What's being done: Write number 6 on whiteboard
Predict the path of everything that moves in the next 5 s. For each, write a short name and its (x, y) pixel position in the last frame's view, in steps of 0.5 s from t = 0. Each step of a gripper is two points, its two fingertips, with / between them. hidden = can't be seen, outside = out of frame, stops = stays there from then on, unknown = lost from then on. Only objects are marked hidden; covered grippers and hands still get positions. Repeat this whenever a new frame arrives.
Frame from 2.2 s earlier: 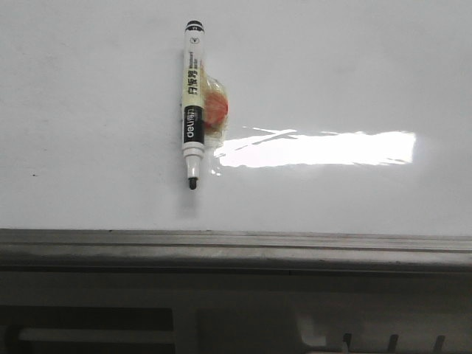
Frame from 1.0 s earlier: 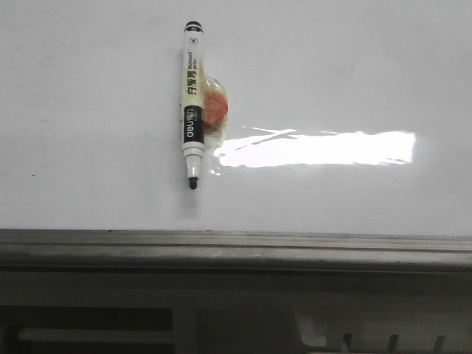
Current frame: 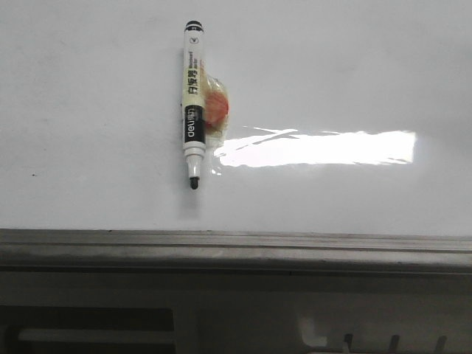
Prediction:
whiteboard marker with taped red magnet: (199, 105) (198, 105) (198, 105) (201, 176) (210, 260) (199, 229) (187, 198) (178, 184) (176, 182) (251, 173) (385, 126)
left gripper: outside outside (205, 165)/(177, 177) (143, 253)/(134, 238) (74, 347)/(85, 299) (87, 313)/(90, 266) (100, 279)/(95, 233) (105, 268)/(97, 221) (108, 268)/(102, 217) (111, 264)/(109, 208) outside
right gripper: outside outside outside outside outside outside (187, 131)/(206, 140) (171, 153)/(192, 156) (159, 174)/(182, 170) (249, 162)/(253, 144) (375, 149)/(353, 107)

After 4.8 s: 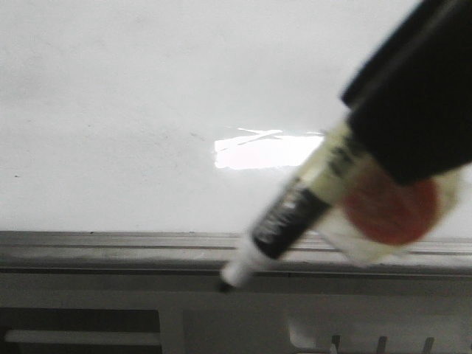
whiteboard marker with taped red magnet: (358, 162) (427, 72) (434, 9) (384, 4) (378, 8) (369, 74) (385, 113) (348, 62) (316, 75) (243, 126) (170, 177)
right gripper: (375, 149)/(353, 107) outside outside (391, 0)/(380, 0) (390, 2)/(382, 0) (371, 65)/(374, 63) (381, 103)/(392, 102) (342, 48)/(355, 49) (308, 62)/(322, 62) (225, 101)/(253, 97) (142, 140)/(184, 133)

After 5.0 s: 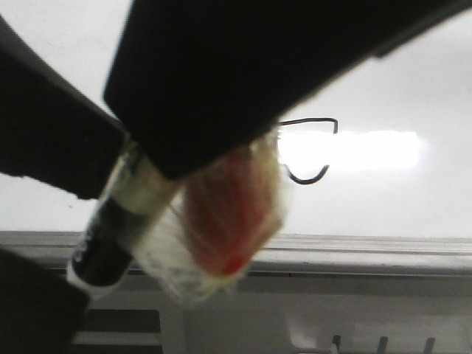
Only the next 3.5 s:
whiteboard marker with taped red magnet: (170, 177) (162, 159) (159, 144) (145, 80) (179, 140) (180, 131) (181, 122) (182, 113)
left gripper: (77, 313)/(118, 162) (173, 254)/(144, 170) (178, 240)/(140, 177) (166, 112)/(133, 114) (194, 162)/(162, 170) (205, 148)/(164, 159) (217, 133)/(167, 148) (228, 119)/(169, 138)
right gripper: (142, 140)/(184, 133) (118, 129)/(166, 122) (88, 107)/(151, 96) outside outside outside outside outside

